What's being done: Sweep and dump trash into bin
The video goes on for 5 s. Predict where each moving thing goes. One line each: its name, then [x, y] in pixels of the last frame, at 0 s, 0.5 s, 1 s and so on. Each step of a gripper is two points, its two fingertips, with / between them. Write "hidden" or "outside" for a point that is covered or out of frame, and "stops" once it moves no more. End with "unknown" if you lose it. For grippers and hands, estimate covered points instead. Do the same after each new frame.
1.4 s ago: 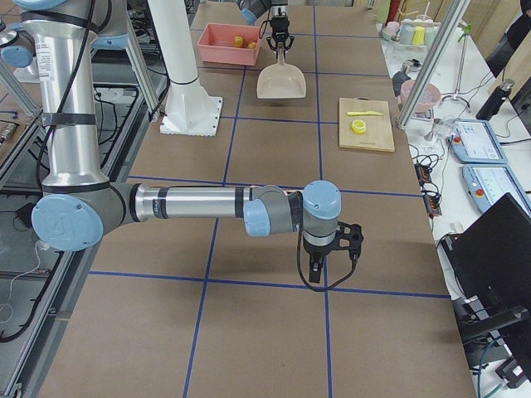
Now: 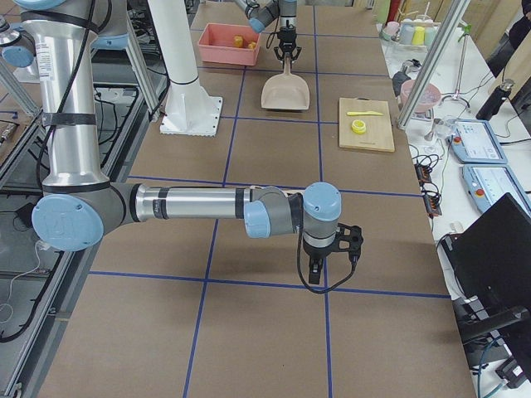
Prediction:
robot's left gripper: [289, 71]/[282, 71] [286, 73]/[280, 73] [285, 76]/[279, 75] [287, 76]/[278, 75] [293, 68]/[276, 68] [308, 41]/[292, 45] [311, 7]/[298, 14] outside outside outside/[285, 1] outside/[285, 3]

